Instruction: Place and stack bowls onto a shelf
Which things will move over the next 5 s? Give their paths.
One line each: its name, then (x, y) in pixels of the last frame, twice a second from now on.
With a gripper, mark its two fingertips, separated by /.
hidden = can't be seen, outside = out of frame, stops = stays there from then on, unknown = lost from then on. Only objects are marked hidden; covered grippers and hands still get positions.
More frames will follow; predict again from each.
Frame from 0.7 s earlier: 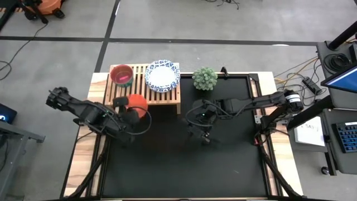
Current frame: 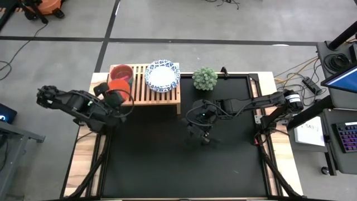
red bowl: (118, 91) (119, 81) (120, 71) (121, 68) (123, 72) stops
left gripper: (122, 103)/(120, 99) (124, 92)/(123, 89) (126, 81)/(125, 78) (129, 77)/(127, 75) (133, 79)/(128, 75) (132, 81)/(127, 75) (136, 97)/(131, 94) (142, 117)/(141, 113) (140, 124)/(141, 120) stops
right gripper: (201, 145)/(188, 137) (201, 145)/(188, 137) (201, 145)/(188, 137) (201, 145)/(188, 137) (201, 145)/(188, 137) (202, 145)/(189, 137) (205, 143)/(193, 134) (209, 130)/(200, 118) (221, 121)/(216, 110) (230, 114)/(230, 103) (231, 108)/(233, 99)

